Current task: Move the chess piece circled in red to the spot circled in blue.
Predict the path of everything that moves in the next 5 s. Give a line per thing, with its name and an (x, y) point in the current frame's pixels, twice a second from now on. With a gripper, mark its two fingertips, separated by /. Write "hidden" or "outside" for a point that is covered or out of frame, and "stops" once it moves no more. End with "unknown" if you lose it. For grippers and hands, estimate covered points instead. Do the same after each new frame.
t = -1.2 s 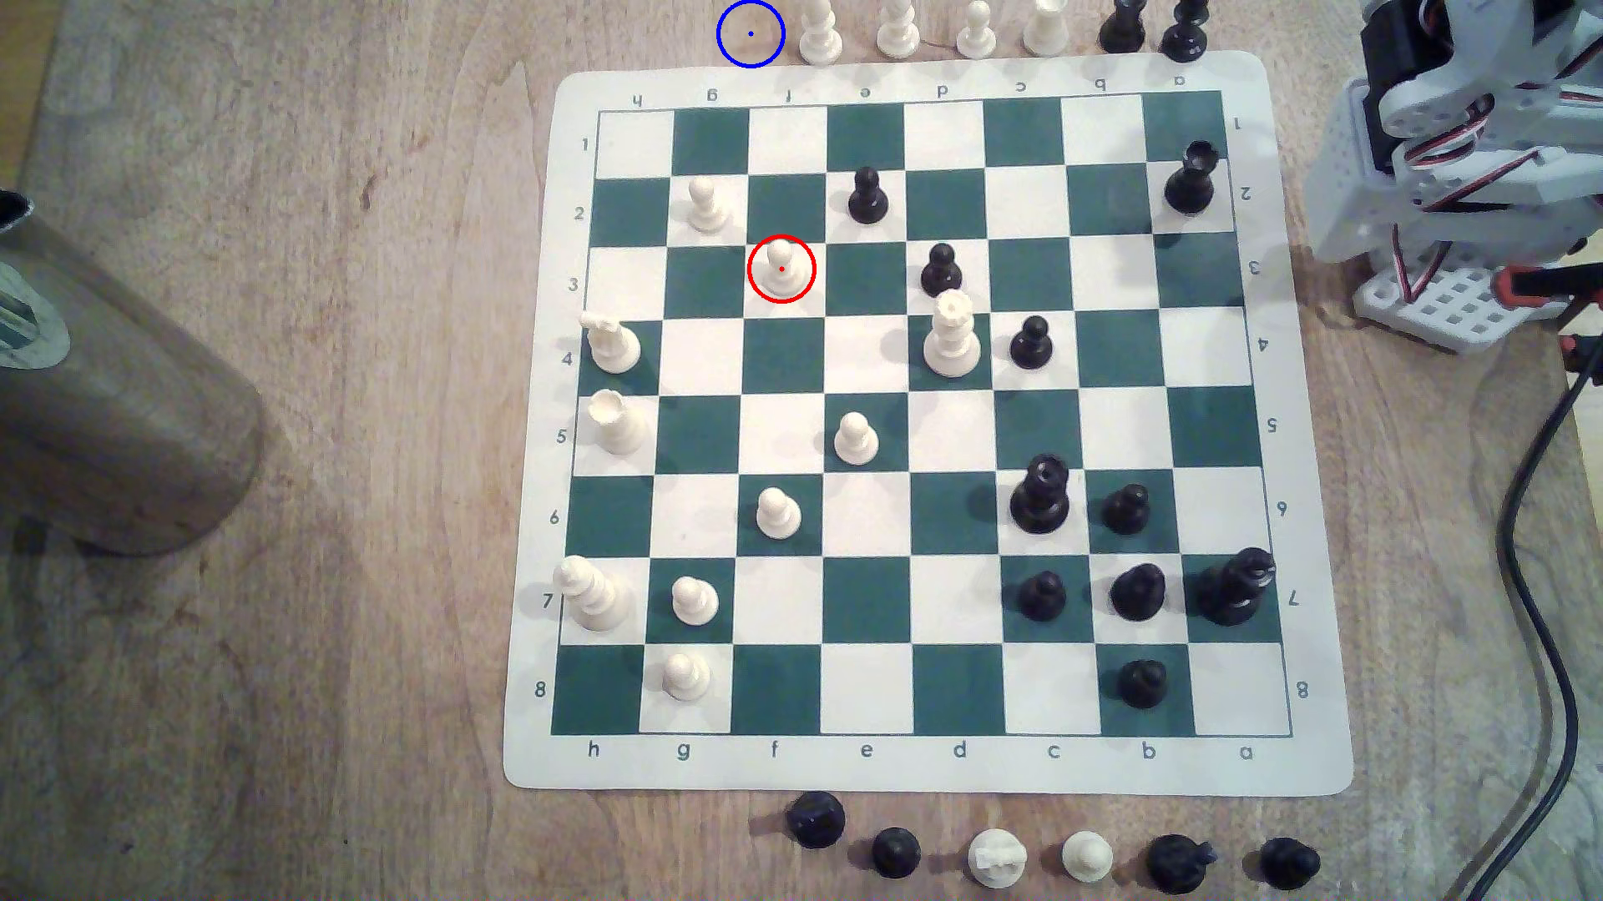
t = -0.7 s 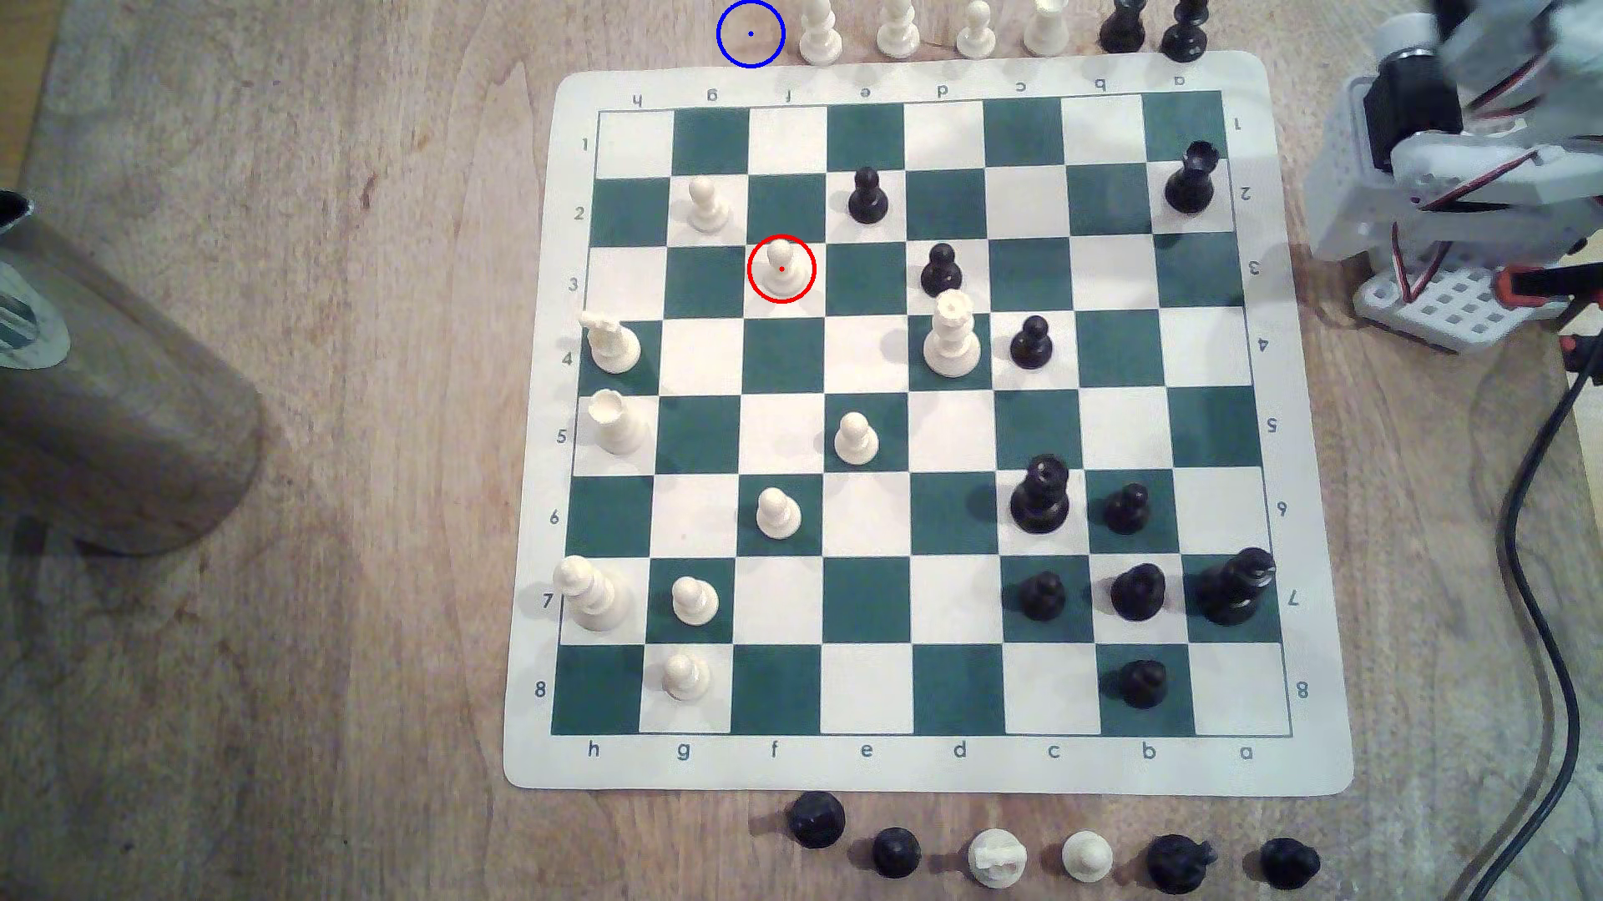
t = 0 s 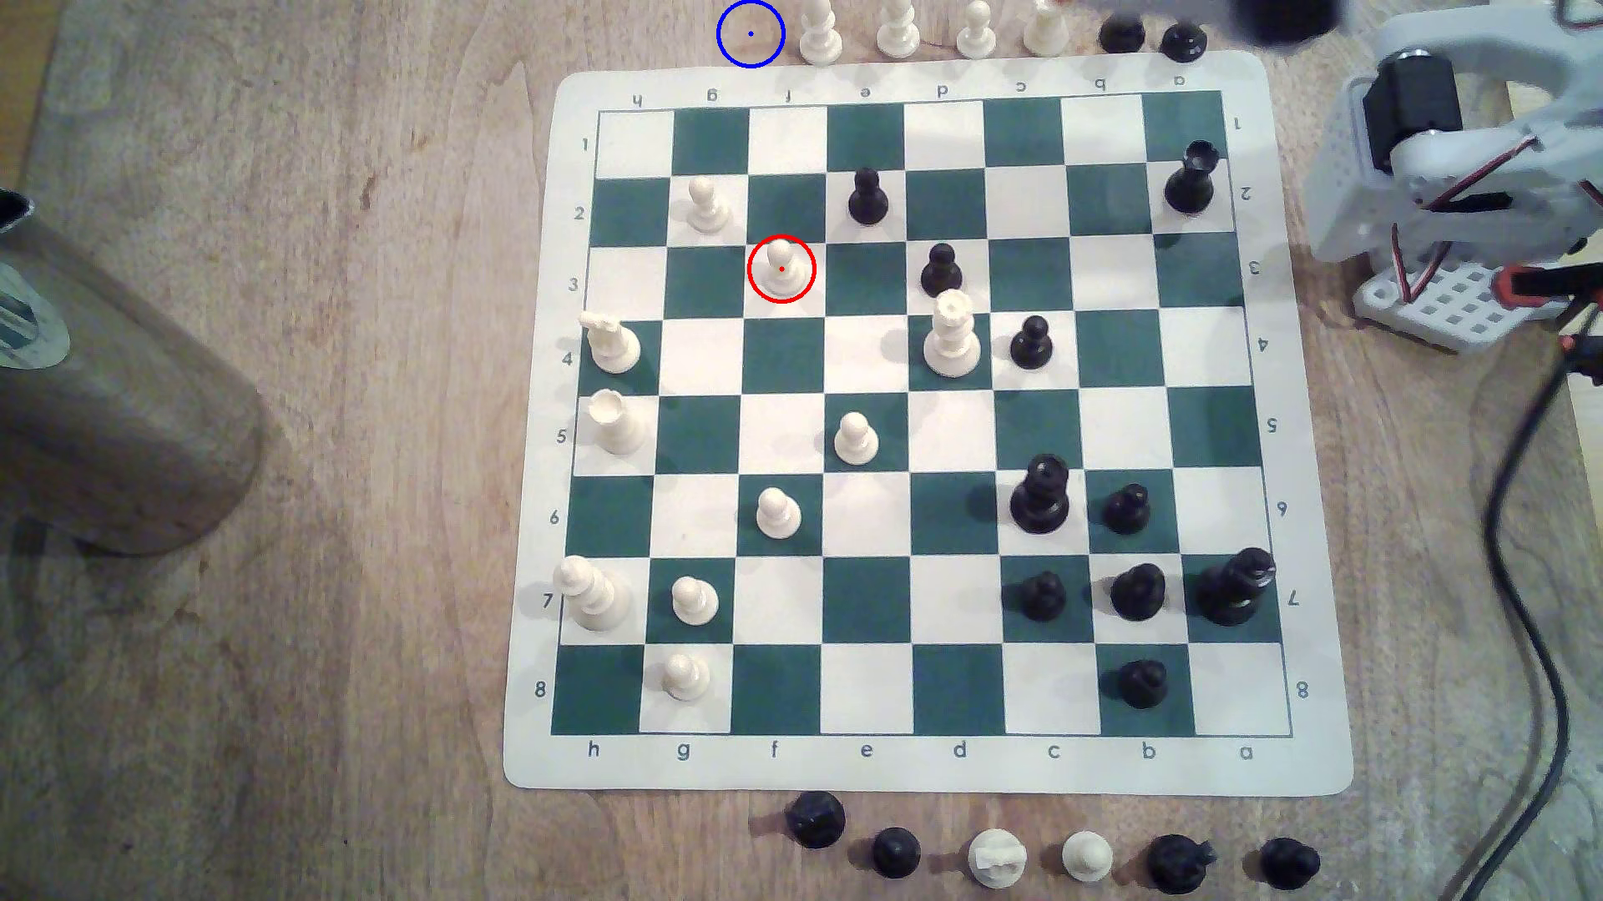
white pawn: (781, 268) (781, 268) (781, 268) (781, 268) (781, 268) (781, 268) (768, 249) (751, 225) (745, 129) (747, 25) (749, 33)
gripper: (996, 8)/(996, 8) (870, 211)/(870, 211) (806, 260)/(809, 223) (780, 259)/(787, 215) (779, 259)/(785, 227) (773, 265)/(778, 234) (774, 265)/(776, 251) (765, 267)/(767, 255) (694, 92)/(698, 80) (741, 24)/(744, 13) (748, 37)/(752, 27)

